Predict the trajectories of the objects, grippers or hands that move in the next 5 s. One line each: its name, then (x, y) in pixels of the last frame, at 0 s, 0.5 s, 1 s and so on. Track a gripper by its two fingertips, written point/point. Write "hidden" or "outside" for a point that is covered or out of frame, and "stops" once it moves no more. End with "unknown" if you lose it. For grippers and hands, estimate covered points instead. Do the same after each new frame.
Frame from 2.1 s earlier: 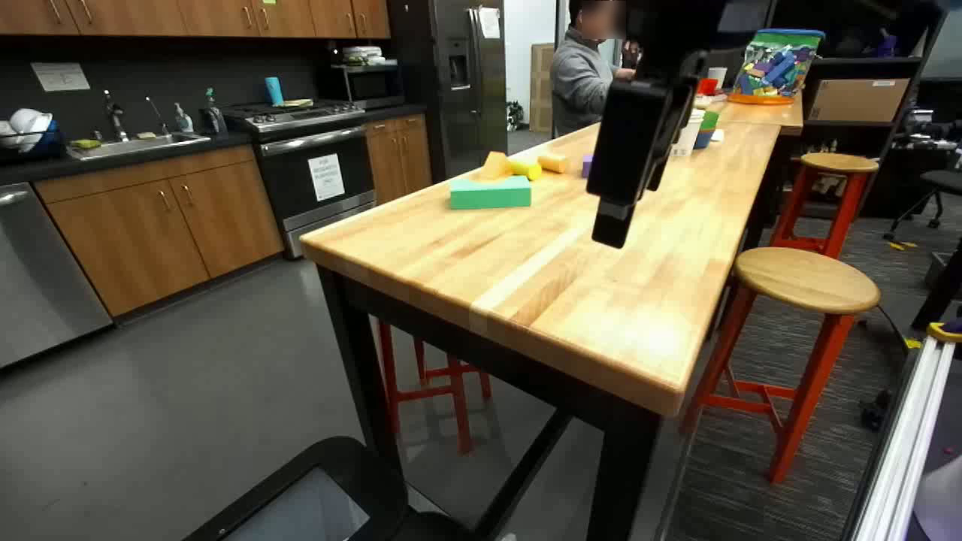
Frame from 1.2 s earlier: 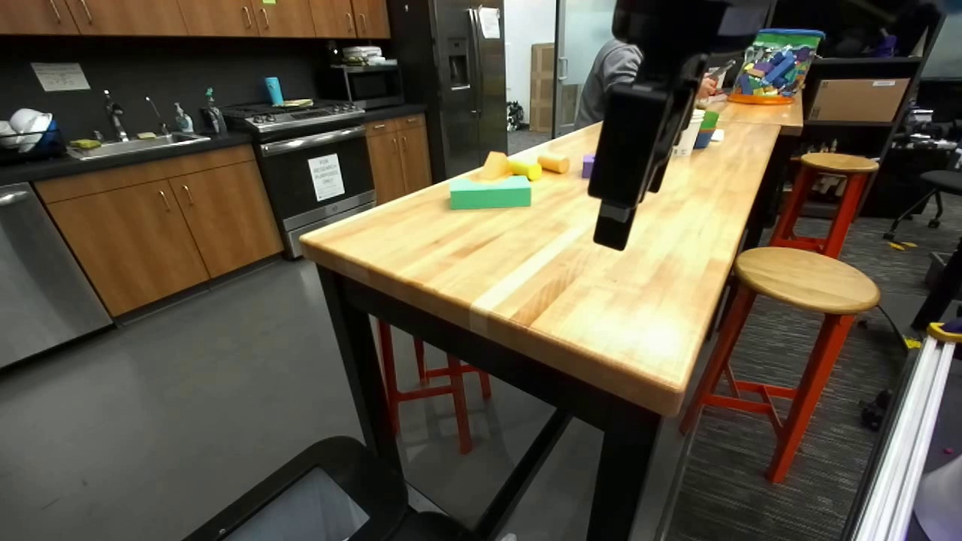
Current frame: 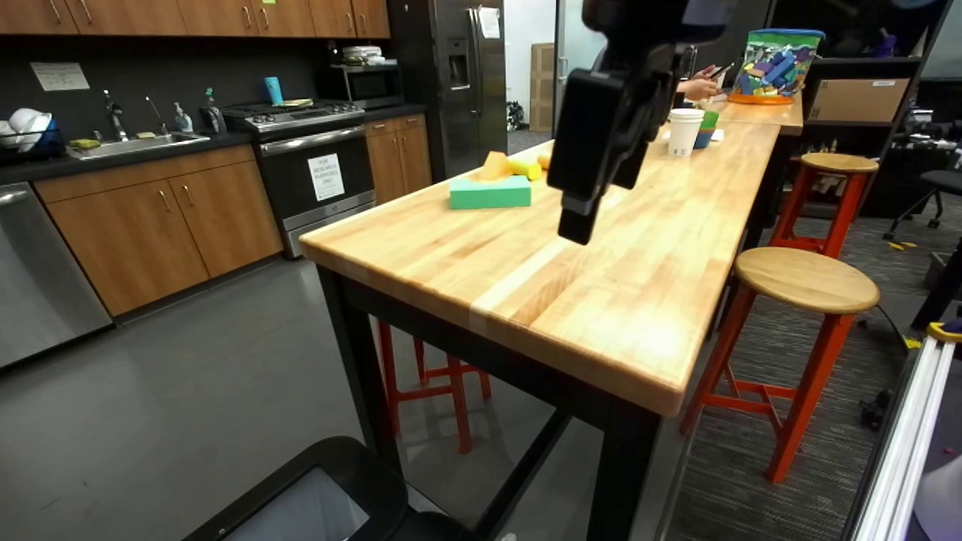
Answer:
gripper: (616, 190)/(574, 238) (542, 201)/(473, 250) (539, 190)/(459, 223) (558, 181)/(484, 213) (588, 176)/(528, 215) (602, 170)/(553, 215) (605, 158)/(558, 200) (577, 129)/(528, 166) (547, 125)/(497, 157) (544, 124)/(494, 152) (557, 123)/(511, 149)

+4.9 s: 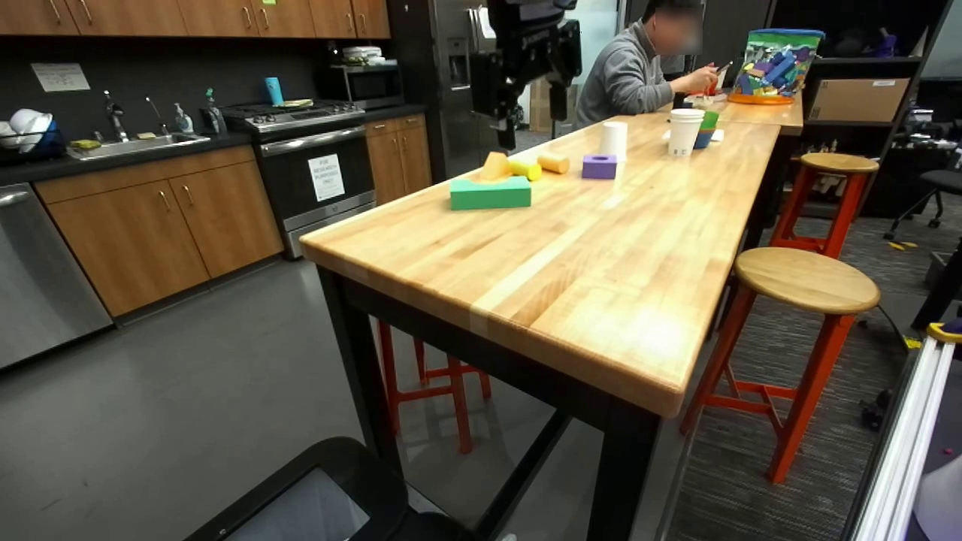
gripper: (555, 123)/(509, 149) (553, 116)/(508, 140) (542, 108)/(497, 130) (529, 76)/(481, 96) (516, 51)/(466, 69) (507, 62)/(458, 77) (497, 80)/(448, 95) (491, 77)/(441, 90) (490, 77)/(440, 90) (489, 79)/(440, 92) (494, 99)/(447, 113)

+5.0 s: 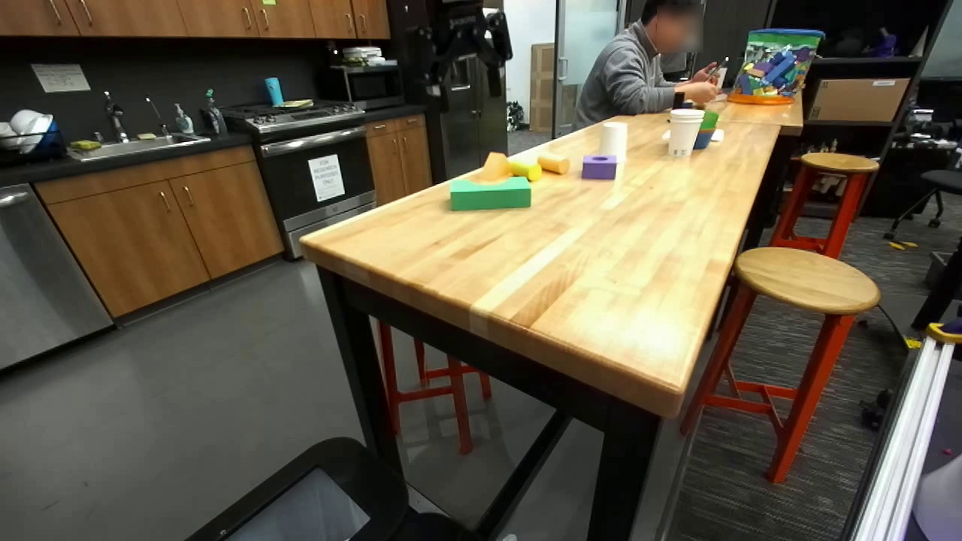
gripper: (494, 99)/(447, 113) (505, 112)/(460, 128) (504, 126)/(462, 142) (504, 126)/(468, 144) (506, 133)/(475, 152) (512, 145)/(483, 164) (511, 143)/(483, 161) (506, 125)/(478, 143) (500, 129)/(473, 148) (498, 138)/(472, 156) (498, 146)/(472, 165)

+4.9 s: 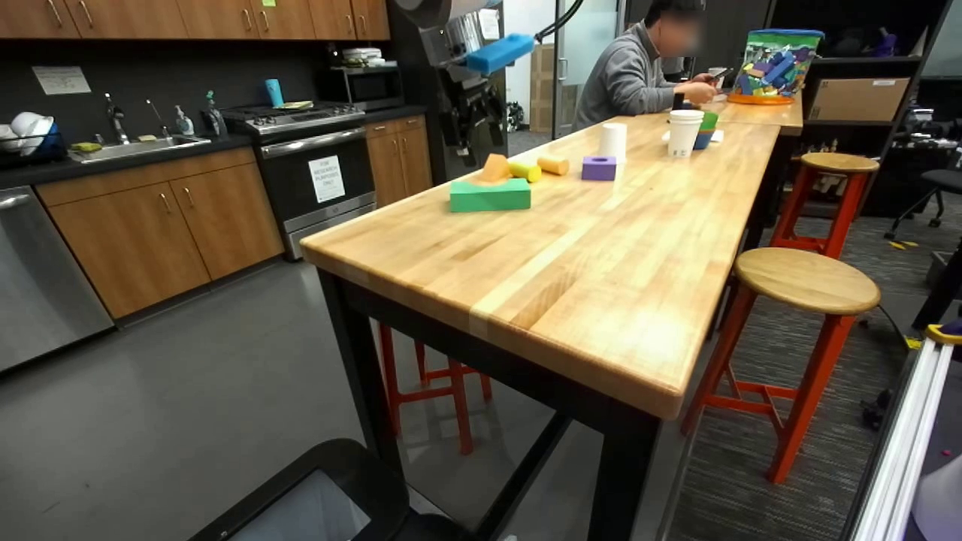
gripper: (498, 145)/(472, 164) (498, 149)/(472, 168) (501, 161)/(476, 181) (501, 183)/(477, 203) (495, 182)/(471, 203) (492, 177)/(474, 199) (489, 177)/(475, 199) (487, 179)/(475, 202) (491, 186)/(480, 209) stops

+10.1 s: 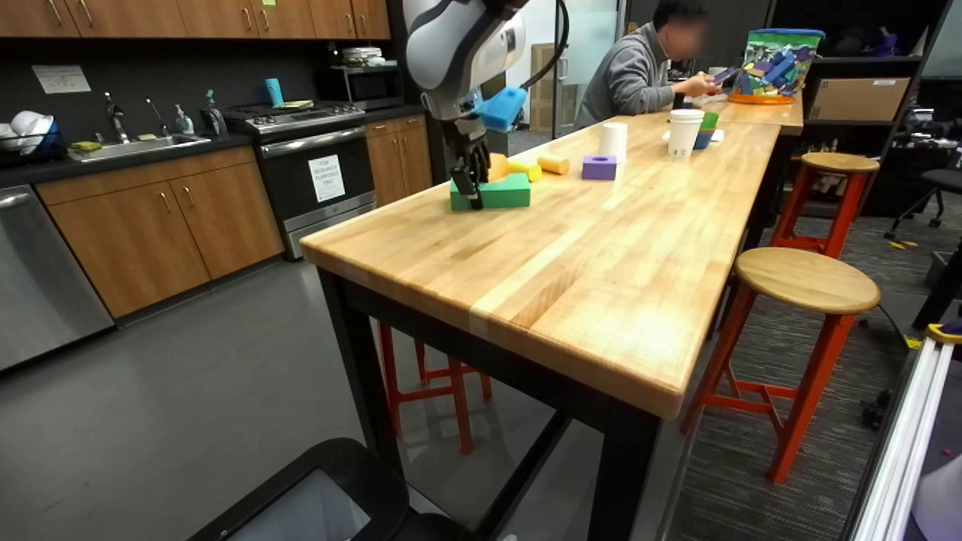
green foam block: (493, 192) (487, 184) (482, 175) (475, 166) (455, 149) (429, 141) (417, 142) (427, 141) (425, 141) (422, 141) (430, 159)
gripper: (484, 195)/(477, 207) (485, 194)/(478, 206) (481, 182)/(472, 194) (469, 167)/(459, 178) (454, 148)/(442, 157) (417, 142)/(402, 145) (409, 149)/(393, 148) (421, 150)/(404, 145) (418, 140)/(401, 129) (411, 145)/(394, 130) (423, 168)/(407, 154)

